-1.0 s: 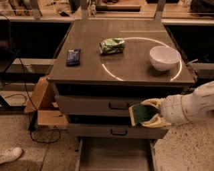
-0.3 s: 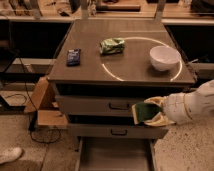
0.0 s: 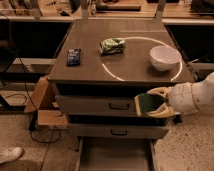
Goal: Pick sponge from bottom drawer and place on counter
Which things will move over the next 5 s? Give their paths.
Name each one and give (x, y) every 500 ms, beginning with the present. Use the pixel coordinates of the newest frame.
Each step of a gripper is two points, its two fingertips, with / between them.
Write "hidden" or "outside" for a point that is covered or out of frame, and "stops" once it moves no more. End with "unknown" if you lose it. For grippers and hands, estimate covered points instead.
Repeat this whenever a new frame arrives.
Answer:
green and yellow sponge: (150, 105) (150, 101) (147, 82) (144, 77) (131, 69) (124, 66) (122, 67) (116, 65) (114, 64) (105, 62) (103, 62)
robot gripper: (147, 93)/(147, 114) (147, 88)/(148, 110) (144, 69)/(146, 92) (140, 65)/(143, 88) (128, 57)/(134, 79) (121, 54)/(127, 76) (120, 55)/(126, 76) (113, 54)/(121, 74) (110, 54)/(119, 73) (102, 53)/(111, 71) (100, 53)/(108, 70)

